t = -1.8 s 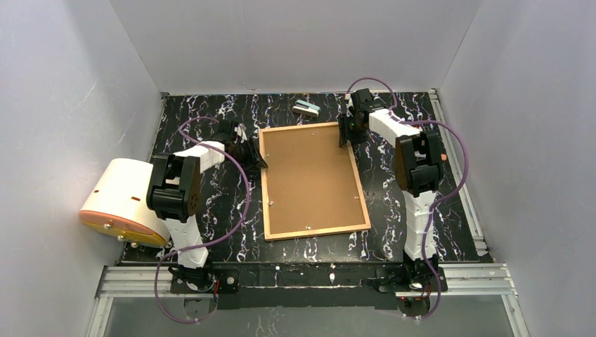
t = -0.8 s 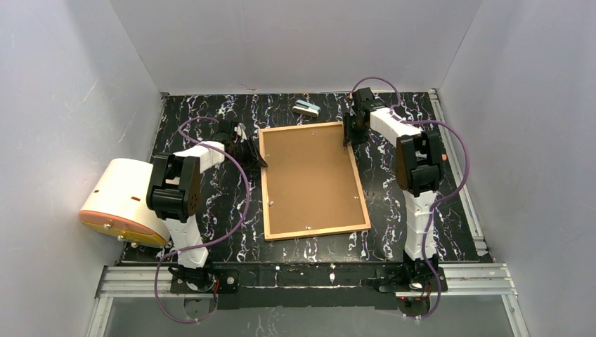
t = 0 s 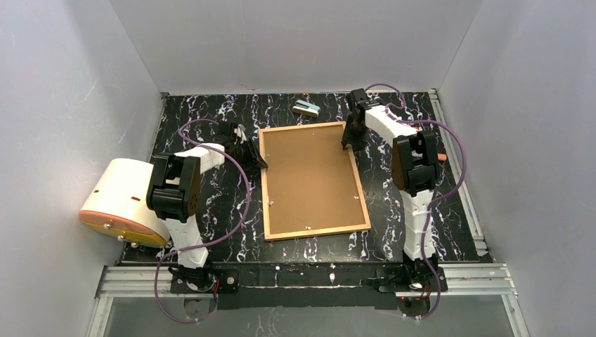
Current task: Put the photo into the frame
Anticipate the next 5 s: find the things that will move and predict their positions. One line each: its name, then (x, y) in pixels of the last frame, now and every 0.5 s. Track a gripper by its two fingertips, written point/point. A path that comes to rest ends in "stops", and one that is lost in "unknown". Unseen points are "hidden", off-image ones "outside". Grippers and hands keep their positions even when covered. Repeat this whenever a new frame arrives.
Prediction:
robot's left gripper: (263, 169)/(268, 166) (262, 169)/(267, 166) (261, 170)/(265, 168) (261, 172)/(265, 170) (262, 171)/(265, 170) (262, 171)/(264, 170) (262, 172)/(264, 170) (261, 166)/(267, 162) (256, 172)/(267, 167) (259, 198)/(266, 194) (265, 206)/(269, 204)
robot's right gripper: (345, 148)/(353, 151) (339, 141)/(351, 145) (325, 130)/(336, 135) (313, 129)/(319, 133) (306, 126)/(311, 131) (302, 124)/(307, 129) (301, 121)/(306, 126) (301, 116)/(309, 121) (311, 137)/(320, 141) (296, 205)/(307, 205) (306, 220)/(317, 219)

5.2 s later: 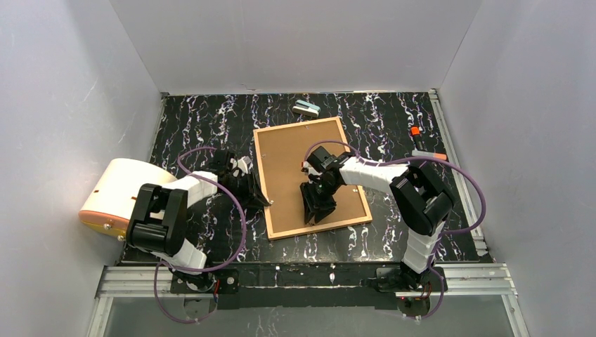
robot's right gripper: (305, 222)/(315, 221) (302, 224)/(312, 224) (299, 225)/(309, 225) (300, 223)/(309, 222) (306, 218)/(316, 218) (304, 222)/(312, 222) (304, 224)/(311, 224) (304, 208)/(314, 208) (285, 190)/(291, 193) (272, 194)/(274, 194) (275, 201)/(277, 202)

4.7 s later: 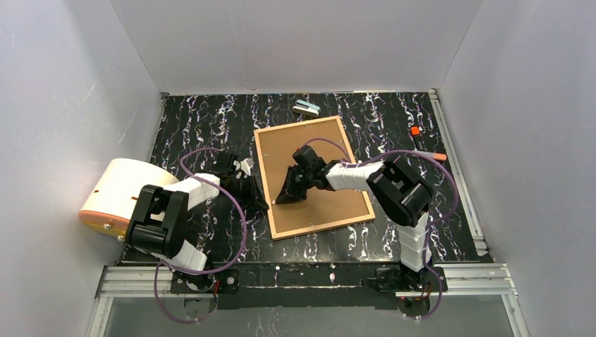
robot's left gripper: (268, 208)/(268, 208) (268, 208)/(269, 208) (269, 208)/(269, 208) (269, 208)/(269, 208) (268, 208)/(270, 208) (266, 210)/(271, 207) (258, 196)/(272, 188) (261, 188)/(268, 184) (268, 188)/(268, 188) (273, 198)/(274, 197) (274, 204)/(275, 203)
robot's right gripper: (276, 201)/(278, 201) (273, 202)/(275, 203) (273, 202)/(274, 203) (271, 199)/(273, 200) (273, 196)/(277, 198) (283, 194)/(288, 197) (305, 176)/(314, 180) (315, 169)/(325, 174) (307, 175)/(314, 179) (290, 193)/(298, 199) (284, 203)/(288, 206)

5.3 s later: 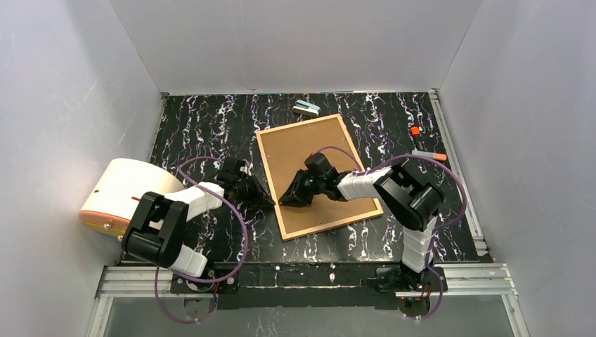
wooden picture frame: (315, 174) (315, 174) (315, 174) (315, 174) (315, 174) (315, 174) (314, 173) (310, 169) (306, 168) stops
robot's left gripper: (274, 204)/(275, 203) (275, 204)/(275, 203) (274, 204)/(275, 203) (267, 189)/(270, 186) (248, 186)/(253, 179) (250, 191)/(258, 181) (254, 190)/(263, 178) (259, 191)/(268, 176) (265, 182)/(269, 169) (267, 178)/(268, 171) (268, 176)/(269, 173)
robot's right gripper: (280, 200)/(283, 203) (279, 200)/(282, 203) (281, 199)/(284, 201) (287, 179)/(298, 181) (270, 214)/(281, 209) (276, 212)/(281, 210) (278, 210)/(279, 210) (273, 203)/(274, 202) stops

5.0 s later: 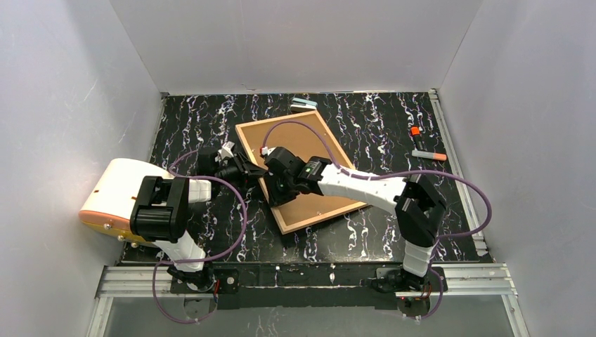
wooden picture frame: (301, 168) (297, 165) (290, 159) (285, 156) (280, 154) (281, 146) (292, 138) (309, 133) (284, 179) stops
robot's left gripper: (269, 176)/(269, 173) (265, 168)/(266, 165) (259, 160)/(261, 157) (257, 159)/(259, 155) (253, 156)/(259, 141) (249, 139)/(259, 117) (245, 124)/(256, 105) (238, 140)/(253, 123) (235, 148)/(253, 132) (239, 151)/(257, 136) (236, 130)/(256, 120)
robot's right gripper: (269, 205)/(275, 202) (268, 182)/(289, 173) (250, 192)/(271, 176) (265, 186)/(273, 177) (263, 181)/(268, 174) (271, 164)/(278, 159) (298, 124)/(306, 122) (332, 121)/(337, 123) (326, 185)/(329, 187) (325, 187)/(328, 189) (329, 186)/(333, 190)

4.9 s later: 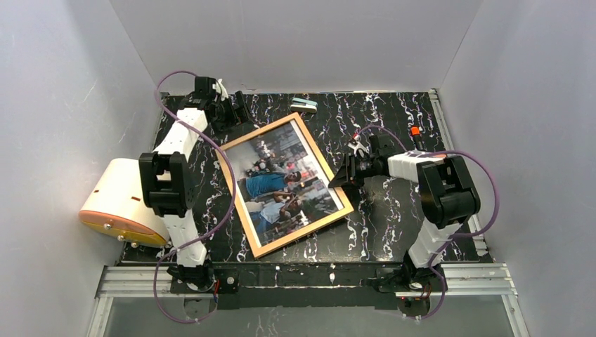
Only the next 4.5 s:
wooden picture frame: (282, 182) (283, 184) (283, 184) (283, 184) (282, 185) (280, 185) (286, 185) (293, 187) (299, 188) (300, 188)
robot's left gripper: (236, 131)/(255, 121) (237, 137)/(256, 128) (232, 134)/(251, 126) (237, 136)/(255, 127) (240, 140)/(256, 131) (232, 147)/(249, 138) (229, 170)/(246, 159) (234, 198)/(251, 185) (233, 199)/(251, 186) (207, 155)/(230, 144)
robot's right gripper: (328, 185)/(333, 188) (330, 180)/(342, 187) (343, 173)/(359, 180) (343, 213)/(359, 223) (338, 213)/(353, 225) (337, 196)/(351, 210) (352, 161)/(364, 175) (353, 145)/(364, 159) (355, 130)/(365, 142) (383, 127)/(399, 139)

